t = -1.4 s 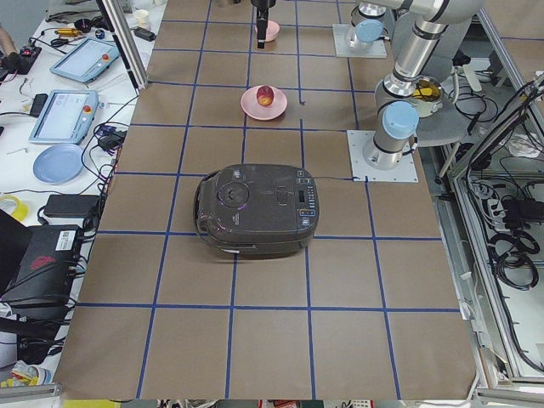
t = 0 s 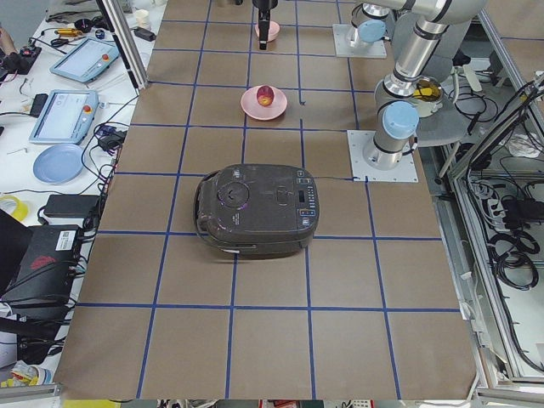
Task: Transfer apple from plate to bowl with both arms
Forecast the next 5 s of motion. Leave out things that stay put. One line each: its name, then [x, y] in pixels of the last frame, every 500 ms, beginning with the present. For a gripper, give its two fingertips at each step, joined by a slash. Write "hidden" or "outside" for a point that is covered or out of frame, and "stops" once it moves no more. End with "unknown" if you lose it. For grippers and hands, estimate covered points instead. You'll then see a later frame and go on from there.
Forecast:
red apple: [265, 96] [265, 96] [265, 96] [265, 96] [265, 96] [265, 96] [265, 95] [265, 95] [258, 84] [250, 71] [251, 64]
left gripper: [263, 49]/[263, 43] [263, 49]/[263, 43] [260, 55]/[260, 49] [258, 67]/[258, 60] [256, 81]/[257, 73] [256, 91]/[257, 84] [259, 96]/[260, 88] [263, 101]/[264, 92] [256, 92]/[257, 82] [248, 80]/[249, 70] [251, 72]/[252, 63]
right gripper: outside outside outside outside outside outside outside [267, 26]/[267, 22] [267, 31]/[267, 28] [268, 38]/[268, 35] [268, 50]/[268, 48]

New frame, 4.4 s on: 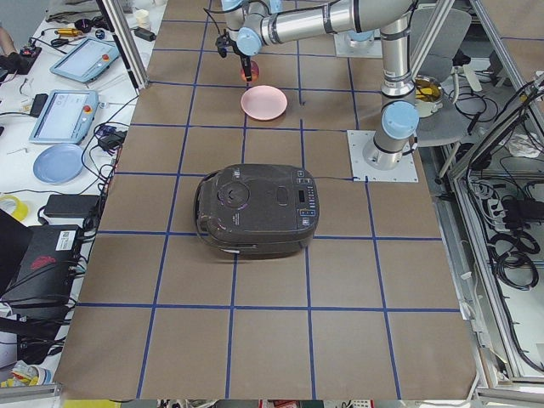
red apple: [250, 72] [251, 65] [252, 57] [257, 53] [261, 57] [265, 60] [265, 62] stops
left gripper: [248, 81]/[249, 71] [251, 73]/[252, 64] [254, 66]/[254, 57] [260, 62]/[260, 52] [264, 64]/[264, 55] [269, 65]/[269, 57] [267, 58]/[266, 50] [264, 51]/[264, 44] [262, 44]/[262, 37] [257, 51]/[257, 44] [253, 56]/[253, 49]
right gripper: [268, 37]/[268, 34] [268, 49]/[268, 46] [269, 61]/[269, 58] [269, 63]/[269, 60] outside outside outside outside outside outside outside

